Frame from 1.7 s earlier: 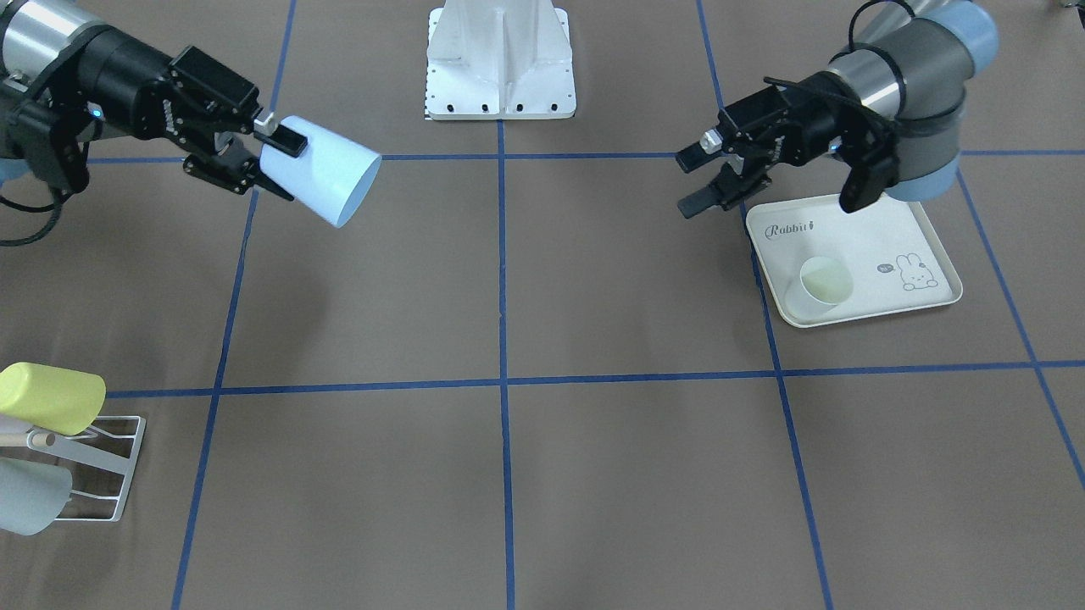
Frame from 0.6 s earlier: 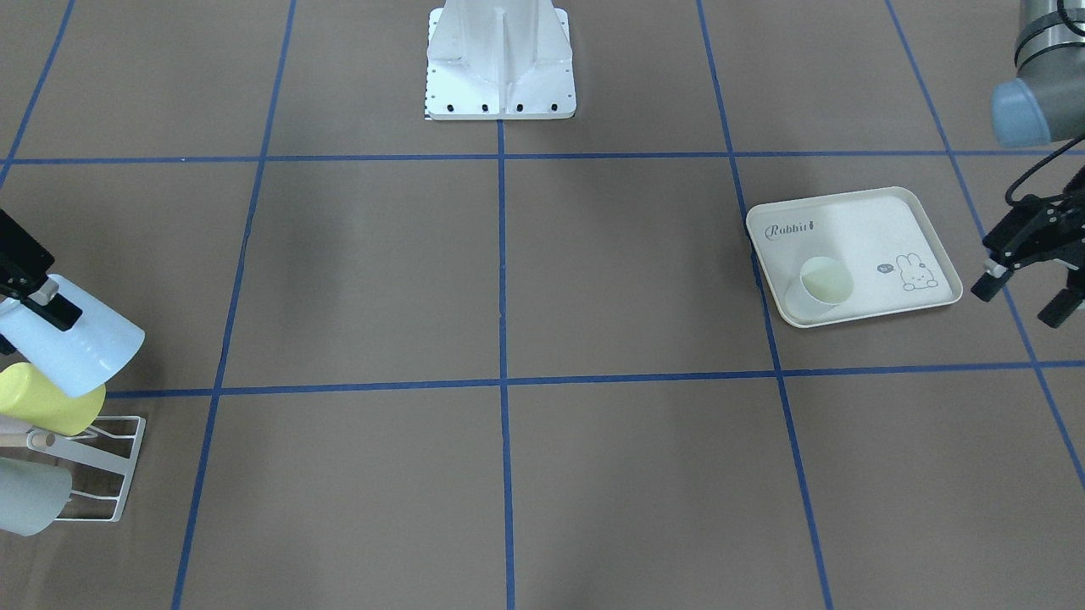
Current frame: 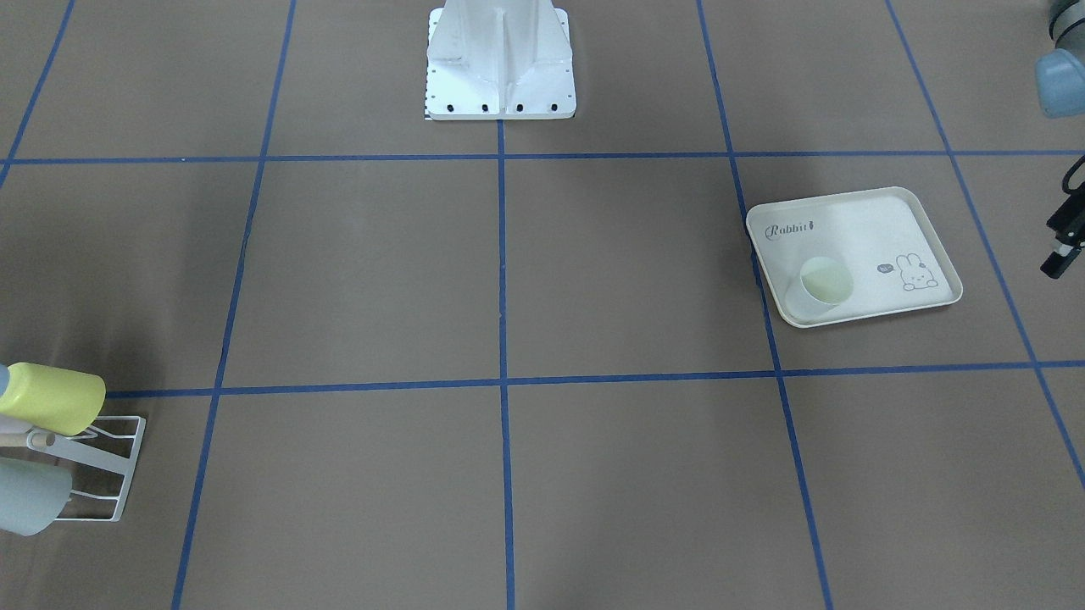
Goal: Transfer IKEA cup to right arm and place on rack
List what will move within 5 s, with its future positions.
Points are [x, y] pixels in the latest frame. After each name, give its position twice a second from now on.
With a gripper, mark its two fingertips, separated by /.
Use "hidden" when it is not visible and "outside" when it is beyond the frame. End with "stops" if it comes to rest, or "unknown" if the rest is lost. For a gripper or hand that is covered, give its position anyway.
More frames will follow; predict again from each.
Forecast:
robot's left gripper: outside/[1052, 275] outside/[1049, 248] outside/[1047, 243] outside/[1046, 243] outside/[1045, 243] outside/[1044, 243] outside/[1044, 243] outside/[1044, 243] outside/[1043, 242] outside/[1042, 241] outside/[1043, 254]

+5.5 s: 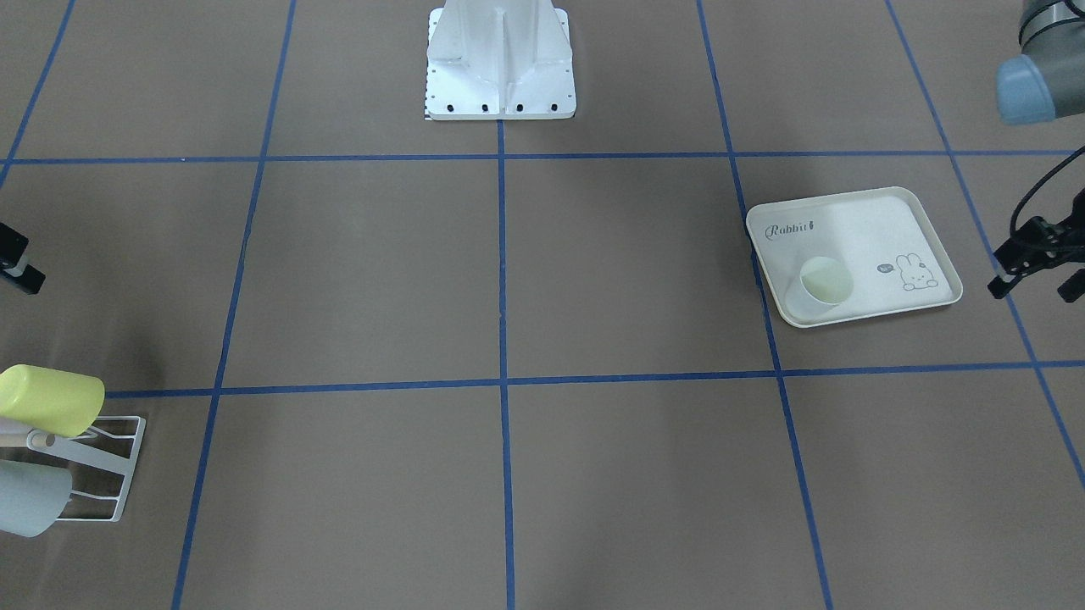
cream white cup: [819, 288] [819, 288] [819, 288] [817, 285] [816, 281] [814, 278] [802, 264] [774, 242] [697, 194] [619, 147] [560, 96]
robot's left gripper: [1060, 298]/[994, 293] [946, 292]/[886, 290] [884, 277]/[827, 274] [878, 275]/[822, 272] [867, 278]/[816, 277] [834, 279]/[830, 279] [834, 277]/[832, 277] [812, 250]/[810, 250] [736, 208]/[734, 208] [641, 154]/[639, 153] [579, 108]/[577, 107]
robot's right gripper: [38, 286]/outside [49, 267]/outside [59, 267]/outside [60, 269]/outside [59, 268]/outside [60, 267]/outside [65, 267]/outside [92, 256]/[14, 265] [203, 243]/[137, 253] [284, 201]/[233, 218] [344, 107]/[312, 150]

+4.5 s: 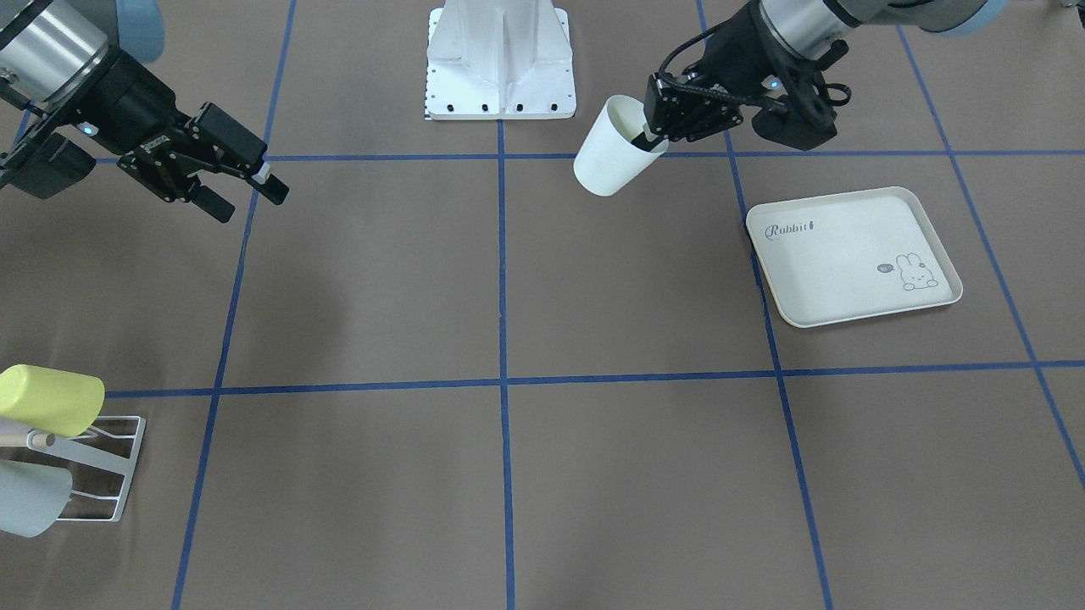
cream white cup: [617, 146] [558, 95] [516, 52] [511, 28] [506, 5] [496, 4] [485, 2] [478, 2] stops
robot's left gripper: [638, 152]/[636, 151] [577, 107]/[575, 106] [525, 66]/[525, 64] [520, 32]/[520, 31] outside outside outside outside outside outside outside
robot's right gripper: [286, 199]/[236, 216] [345, 104]/[313, 148] [377, 27]/[366, 93] outside/[420, 35] outside/[433, 23] outside/[438, 22] outside/[443, 18] outside/[448, 16] outside/[453, 11] outside/[455, 8] outside/[457, 6]

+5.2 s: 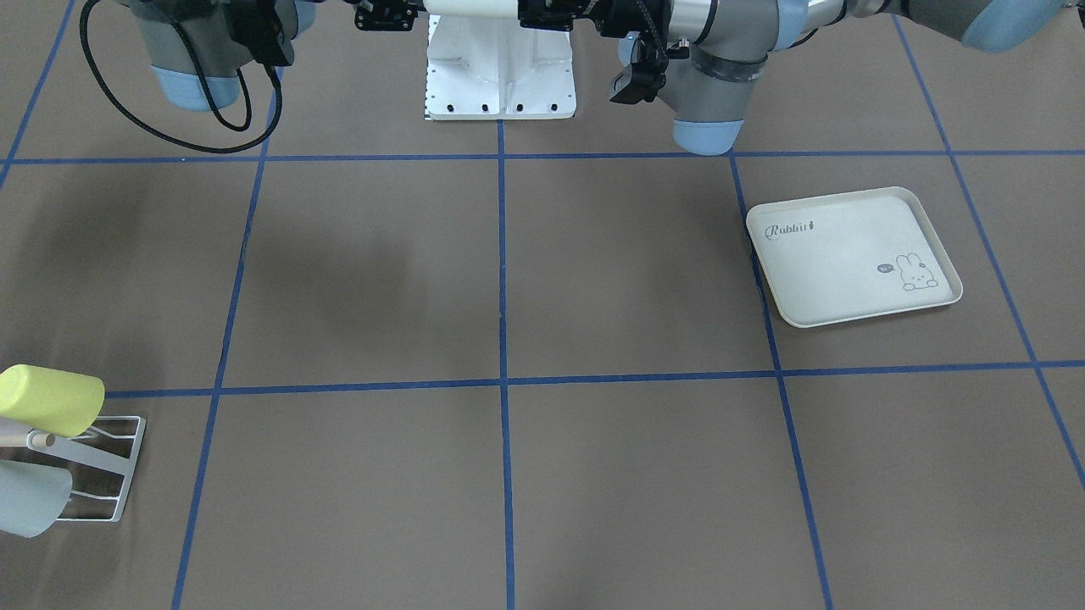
cream white cup: [471, 2] [412, 83] [315, 198] [186, 322] [39, 376] hidden hidden hidden hidden hidden hidden
robot's left gripper: [481, 0]/outside [560, 93]/[571, 53] [641, 176]/[640, 140] [765, 256]/[745, 222] [871, 300]/[837, 272] [973, 311]/[926, 286] [1031, 304]/[977, 281] [1036, 292]/[982, 269] stops
robot's right gripper: outside/[457, 6] [400, 33]/[406, 82] [303, 186]/[306, 220] [185, 298]/[174, 325] [14, 348]/outside outside outside outside outside outside outside

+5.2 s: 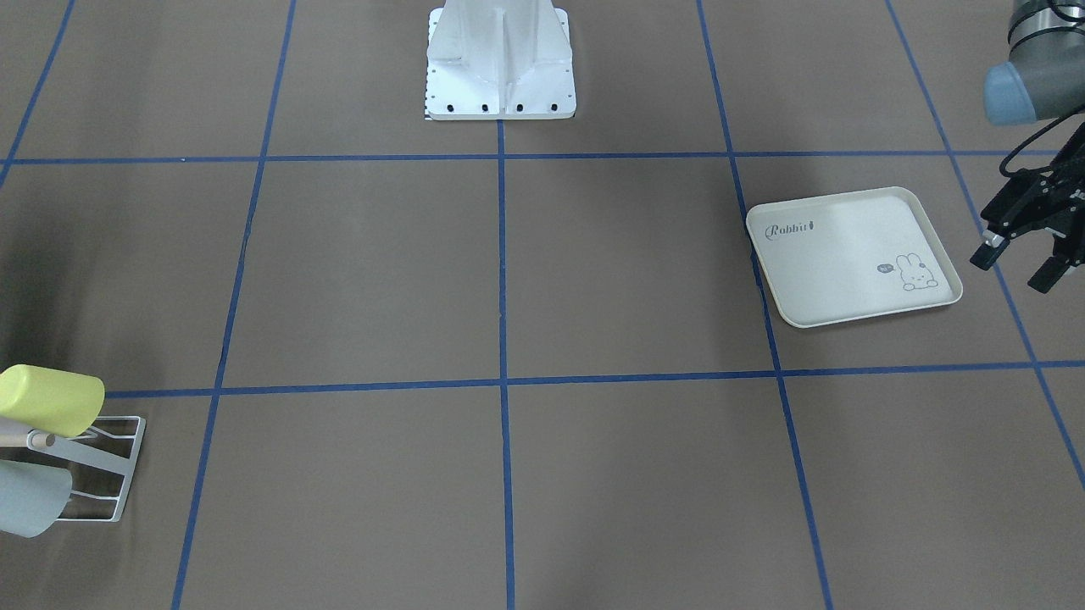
robot's left gripper: [1035, 290]/[980, 268] [1034, 290]/[980, 268] [1034, 290]/[979, 268] [1039, 295]/[980, 275] outside/[1030, 287] outside outside outside outside outside outside

